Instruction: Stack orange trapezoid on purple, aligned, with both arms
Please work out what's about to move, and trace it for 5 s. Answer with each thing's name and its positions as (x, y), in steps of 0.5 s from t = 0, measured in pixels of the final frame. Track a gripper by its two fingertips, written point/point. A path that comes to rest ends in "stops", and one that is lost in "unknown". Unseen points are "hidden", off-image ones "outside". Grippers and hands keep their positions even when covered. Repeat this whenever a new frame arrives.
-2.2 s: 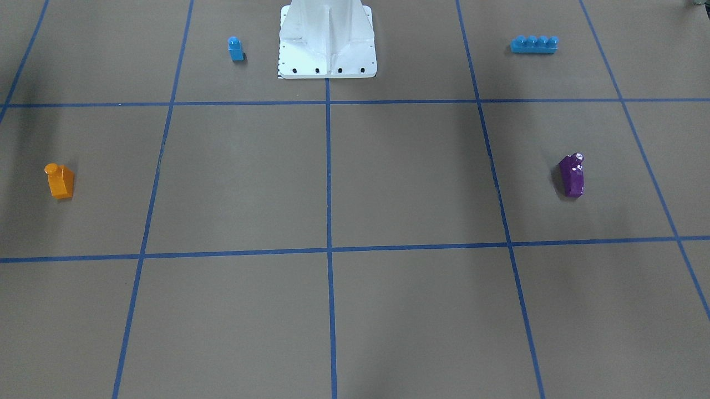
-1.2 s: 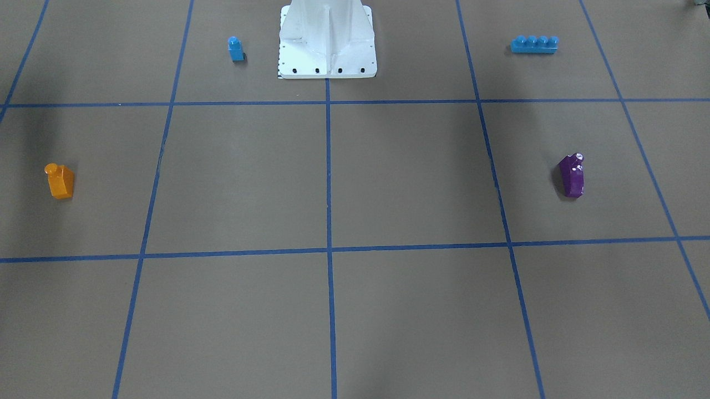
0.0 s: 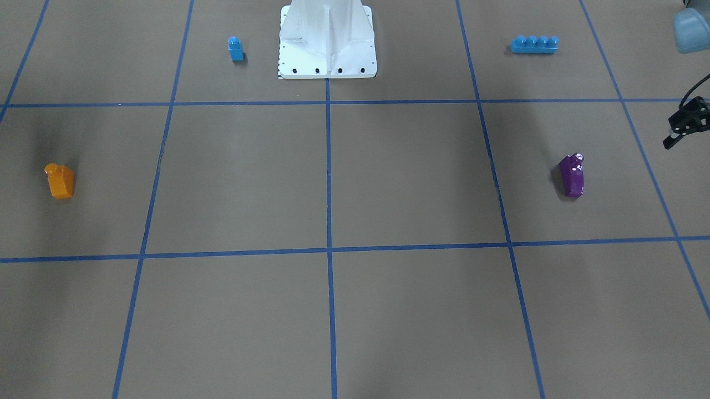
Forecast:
purple trapezoid block: (572, 176) (572, 176) (572, 176) (572, 176) (572, 176) (561, 173) (549, 170) (468, 162) (384, 154) (355, 158) (344, 165)
robot's left gripper: (708, 159)/(664, 148) (642, 157)/(605, 152) (602, 160)/(566, 157) (585, 167)/(561, 165) (579, 170)/(566, 168) (578, 169)/(565, 167) (556, 162)/(542, 160) (468, 149)/(453, 148) (377, 138)/(361, 138) (337, 159)/(323, 159) (335, 164)/(321, 164)

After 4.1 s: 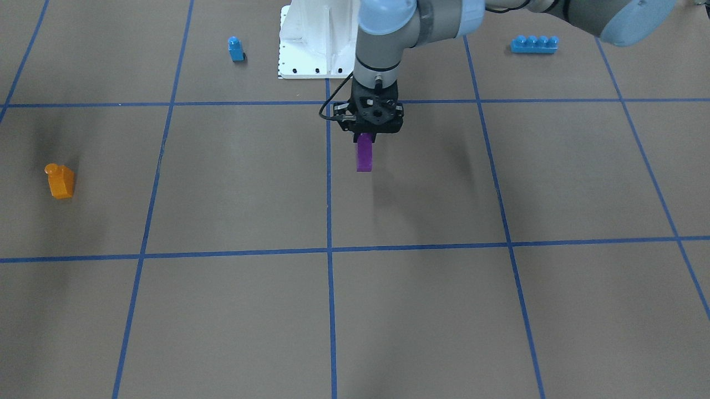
purple trapezoid block: (364, 152) (352, 160) (341, 167) (330, 175) stops
robot's left gripper: (361, 142)/(347, 142) (335, 161)/(321, 162) (335, 164)/(321, 164) (336, 165)/(322, 165) (336, 165)/(322, 165) (343, 164)/(316, 164) (382, 155)/(342, 150) (511, 155)/(467, 142) (573, 160)/(527, 144) stops
robot's right gripper: outside outside outside outside outside outside outside (51, 169)/(7, 178) (64, 169)/(24, 176) (73, 166)/(37, 172) (77, 167)/(53, 171)

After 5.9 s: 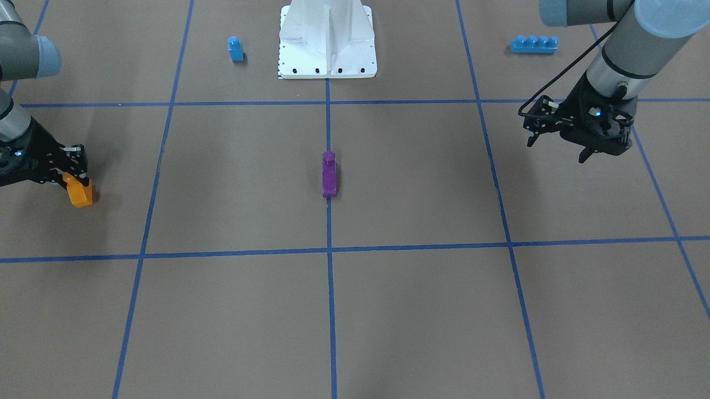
orange trapezoid block: (78, 190) (129, 194) (197, 181) (266, 166) (325, 154) stops
robot's left gripper: (576, 160)/(530, 145) (598, 159)/(552, 146) (655, 161)/(606, 147) (678, 158)/(629, 143) stops
robot's right gripper: (93, 177)/(79, 180) (142, 182)/(127, 185) (247, 161)/(231, 162) (315, 148)/(300, 149) (333, 149)/(319, 149) stops

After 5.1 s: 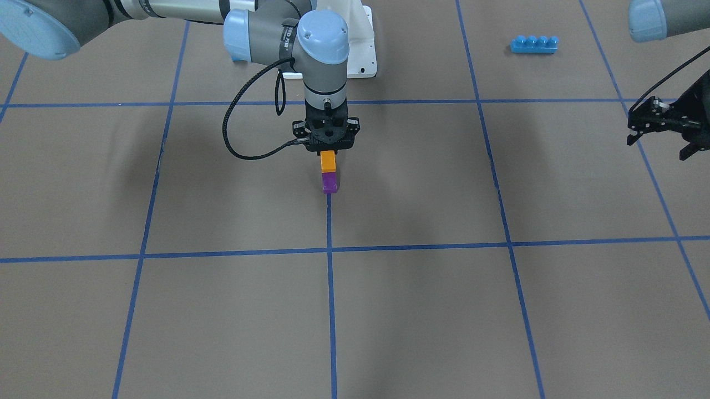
robot's left gripper: (678, 158)/(629, 143) (678, 158)/(629, 143) (678, 158)/(629, 143) (678, 158)/(629, 143) (678, 158)/(629, 143) (683, 155)/(635, 141) outside/(667, 140) outside outside outside outside
robot's right gripper: (335, 152)/(321, 152) (334, 152)/(320, 153) (335, 152)/(321, 153) (345, 154)/(315, 158) (348, 148)/(309, 153) (312, 135)/(267, 140) (193, 163)/(141, 172) (47, 170)/outside outside outside outside

